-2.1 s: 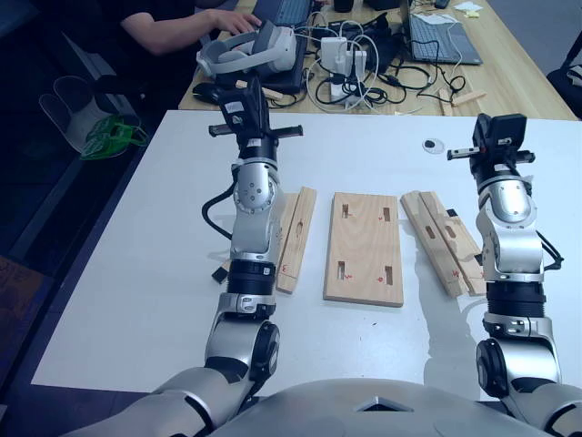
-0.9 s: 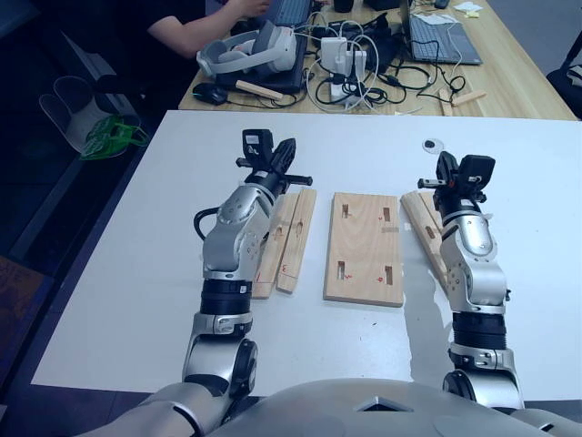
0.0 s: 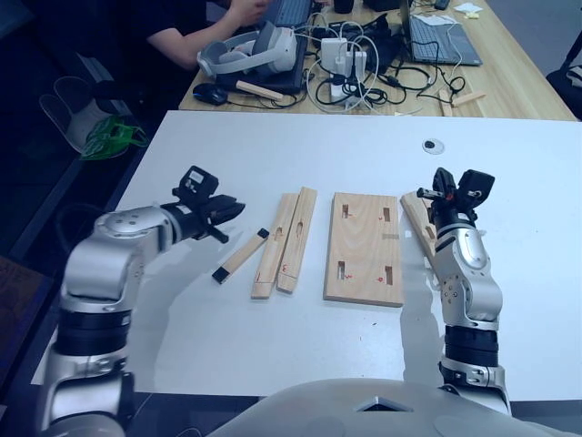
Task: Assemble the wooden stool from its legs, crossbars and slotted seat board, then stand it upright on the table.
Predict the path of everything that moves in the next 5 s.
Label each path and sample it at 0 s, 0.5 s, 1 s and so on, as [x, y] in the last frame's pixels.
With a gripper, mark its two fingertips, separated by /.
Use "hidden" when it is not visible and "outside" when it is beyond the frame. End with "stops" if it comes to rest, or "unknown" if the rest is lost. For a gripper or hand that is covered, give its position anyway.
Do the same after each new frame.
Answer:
wooden crossbar with black ends: [241, 256] [241, 256] [241, 256] [240, 256] [257, 164] [274, 71] [302, 64] [334, 77] [348, 82] [384, 98] [437, 155]
left gripper: [236, 198]/[246, 205] [227, 222]/[247, 241] [223, 252]/[243, 274] [218, 267]/[227, 275] [238, 189]/[250, 198] [257, 110]/[273, 122] [282, 101]/[297, 114] [307, 110]/[322, 124] [316, 110]/[333, 127] [281, 96]/[312, 119] [234, 97]/[283, 117]
right gripper: [438, 169]/[443, 168] [440, 174]/[445, 173] [438, 171]/[443, 170] [437, 168]/[442, 168] [417, 115]/[425, 113] [397, 62]/[407, 59] [379, 53]/[391, 49] [361, 56]/[376, 49] [354, 55]/[369, 48] [392, 73]/[405, 67] [442, 138]/[454, 133]

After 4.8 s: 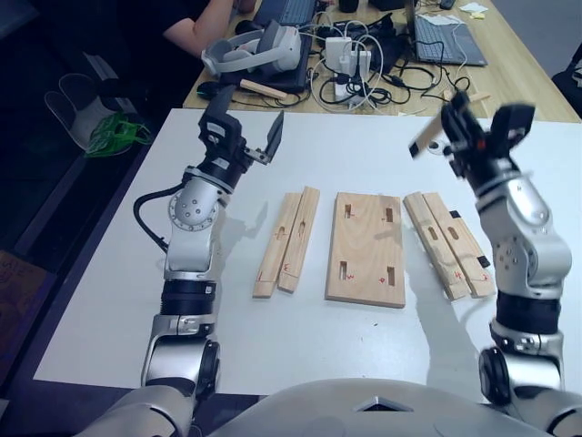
wooden crossbar with black ends: [438, 126] [435, 200] [451, 213] [463, 219] [459, 220] [452, 217] [445, 218] [443, 218] [445, 217] [453, 219] [466, 223]
wooden leg marked 2: [457, 243] [453, 242] [453, 242] [455, 243] [448, 243] [439, 243] [434, 243] [434, 243] [434, 243] [439, 242] [447, 240]
wooden leg marked 4: [436, 245] [432, 243] [432, 243] [433, 243] [427, 244] [418, 246] stops
left gripper: [234, 86]/[283, 111] [234, 115]/[284, 125] [234, 127]/[283, 133] [234, 129]/[283, 136] [235, 131]/[283, 138] [235, 133]/[284, 140] [236, 133]/[284, 140] [237, 133]/[285, 140] [239, 129]/[288, 136] stops
right gripper: [447, 106]/[459, 99] [436, 188]/[447, 183] [451, 202]/[462, 198] [461, 209]/[472, 205] [459, 207]/[471, 203] [455, 204]/[467, 199] [446, 203]/[460, 199] [450, 124]/[477, 118] [446, 112]/[475, 107] [437, 155]/[461, 153] [433, 181]/[454, 181]

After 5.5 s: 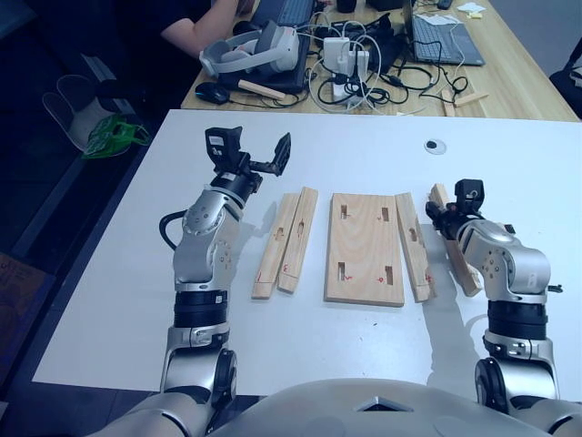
wooden crossbar with black ends: [478, 228] [480, 229] hidden [497, 155] [438, 98] [403, 89] [388, 89] [391, 89] [350, 38] [329, 20] [338, 28]
wooden leg marked 2: [456, 239] [454, 239] [446, 239] [450, 187] [408, 141] [384, 138] [373, 139] [366, 137] [331, 87] [310, 66] [315, 72]
wooden leg marked 4: [416, 247] [416, 247] [416, 247] [416, 246] [416, 246] [416, 246] [416, 246] [416, 246] [416, 246] [423, 242] [399, 246]
slotted wooden seat board: [365, 248] [365, 248] [365, 248] [365, 248] [365, 248] [365, 248] [365, 248] [365, 248] [365, 248] [365, 248] [349, 244]
left gripper: [241, 127]/[289, 132] [241, 127]/[290, 132] [243, 127]/[292, 131] [215, 94]/[293, 99] [287, 109]/[319, 97] [310, 118]/[325, 102] [313, 121]/[325, 107] [312, 119]/[323, 109] [276, 69]/[282, 59] [252, 46]/[257, 35] [259, 49]/[265, 39]
right gripper: [428, 206]/[447, 209] [434, 210]/[449, 211] [433, 212]/[448, 213] [434, 170]/[449, 166] [384, 126]/[390, 134] [354, 123]/[359, 135] [341, 123]/[346, 136] [336, 117]/[335, 137] [357, 178]/[356, 206] [446, 296]/[447, 299] [404, 287]/[405, 290]

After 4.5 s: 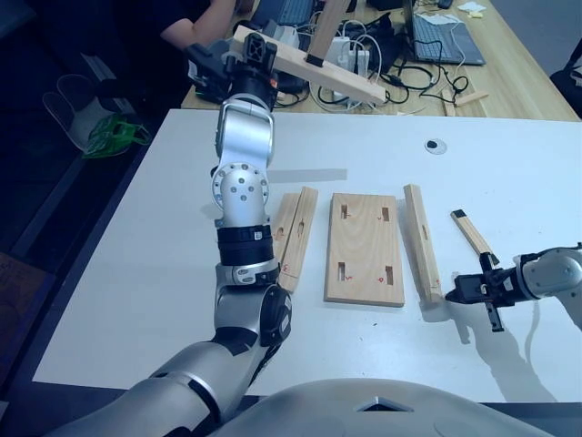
wooden crossbar with black ends: [329, 20] [338, 28] [335, 65] [315, 146] [308, 183] [310, 190] [312, 197] [326, 190] [348, 176] [364, 177] [365, 190]
wooden leg marked 1: [276, 245] [269, 242] [264, 240] [259, 238] stops
wooden leg marked 2: [310, 66] [315, 72] [307, 99] [279, 154] [269, 179] [269, 182] [270, 185] [285, 177] [309, 162] [324, 157] [327, 167]
wooden leg marked 3: [296, 239] [293, 236] [290, 233] [286, 231] stops
wooden leg marked 4: [423, 242] [399, 246] [384, 245] [382, 238] [381, 236] [381, 236] [381, 236] [382, 236] [385, 238] [390, 239] [393, 240]
slotted wooden seat board: [365, 248] [349, 244] [338, 240] [334, 237] [332, 235] [331, 234] [330, 233] [337, 225] [352, 212] [362, 207] [365, 210]
left gripper: [252, 46]/[257, 35] [259, 49]/[265, 39] [258, 66]/[265, 60] [247, 105]/[256, 105] [243, 123]/[254, 127] [246, 129]/[258, 133] [249, 135]/[261, 139] [266, 128]/[281, 131] [294, 114]/[310, 115] [311, 113]/[329, 115] [314, 128]/[331, 132]
right gripper: [446, 296]/[447, 299] [404, 287]/[405, 290] [398, 260]/[400, 262] [446, 207]/[449, 206] [465, 187]/[468, 185] [464, 188]/[467, 186] [462, 189]/[466, 187] [464, 182]/[467, 180] [459, 179]/[463, 178] [453, 179]/[457, 178] [449, 181]/[452, 179]

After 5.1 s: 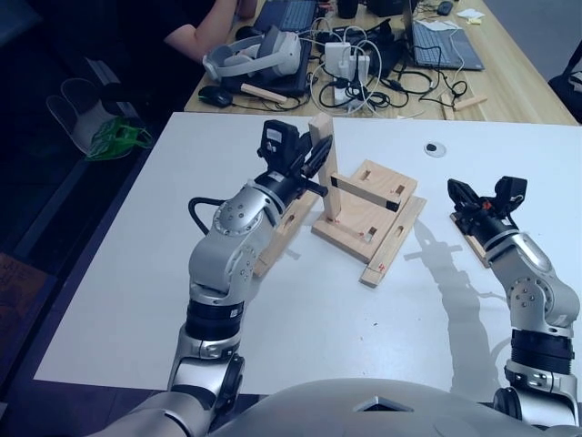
wooden crossbar with black ends: [366, 192] [366, 199] [355, 199] stops
wooden leg marked 1: [257, 237] [257, 237] [257, 237] [257, 237] [257, 237] [257, 237] [256, 237] [256, 236] [263, 226] [251, 144] [231, 14]
wooden leg marked 2: [327, 168] [327, 174] [315, 177] stops
left gripper: [315, 131]/[332, 136] [313, 137]/[331, 145] [286, 135]/[330, 140] [255, 166]/[293, 183] [224, 197]/[256, 227] [228, 213]/[259, 237] [232, 229]/[262, 247] [241, 234]/[268, 249] [248, 225]/[269, 236] [235, 155]/[256, 163] [213, 3]/[256, 5]
right gripper: [448, 181]/[451, 179] [445, 184]/[447, 182] [441, 189]/[445, 188] [440, 195]/[444, 193] [439, 200]/[443, 198] [439, 198]/[443, 196] [439, 196]/[443, 194] [438, 187]/[441, 186] [452, 165]/[456, 164] [477, 82]/[483, 80] [417, 0]/[427, 0]

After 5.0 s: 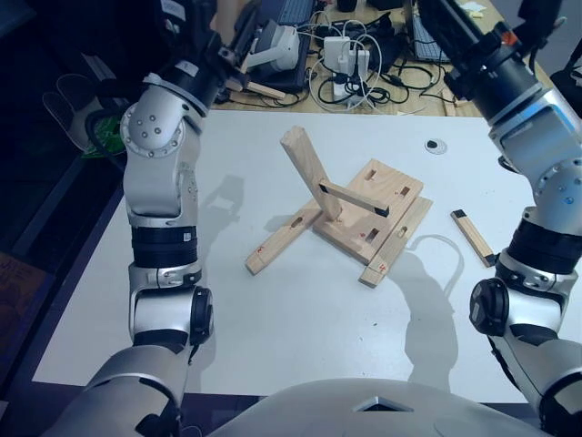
wooden crossbar with black ends: [355, 199] [355, 199] [355, 199] [355, 199] [358, 202] [366, 207] [391, 214] [397, 215] [418, 207] [433, 201] [433, 202]
wooden leg marked 1: [231, 14] [340, 12] [339, 15] [352, 8] [393, 25] [448, 89] [458, 169] [465, 198] [471, 192] [472, 185] [470, 184]
wooden leg marked 2: [314, 176] [314, 176] [314, 176] [314, 176] [316, 178] [323, 184] [343, 201] [348, 205] [372, 210] [391, 214] [393, 214]
wooden leg marked 4: [397, 242] [397, 242] [397, 242] [397, 242] [398, 243] [401, 244] [418, 250] [422, 251] [443, 250] [459, 249] [459, 249]
slotted wooden seat board: [369, 211] [369, 211] [369, 211] [369, 211] [369, 211] [369, 211] [374, 215] [376, 216] [380, 215] stops
left gripper: [213, 3]/[256, 5] [315, 6]/[348, 43] [311, 12]/[340, 51] [269, 5]/[318, 45] [251, 36]/[294, 84] [298, 124]/[316, 167] [331, 178]/[346, 218] [337, 184]/[356, 219] [317, 160]/[341, 189] [304, 142]/[331, 166] [305, 140]/[333, 164]
right gripper: [417, 0]/[427, 0] [373, 0]/[385, 0] [382, 0]/[395, 0] [402, 0]/[416, 0] [441, 17]/[454, 17] [480, 59]/[492, 59] [481, 137]/[491, 135] [487, 166]/[496, 163] [487, 161]/[496, 158] [480, 160]/[488, 158] [467, 173]/[475, 170]

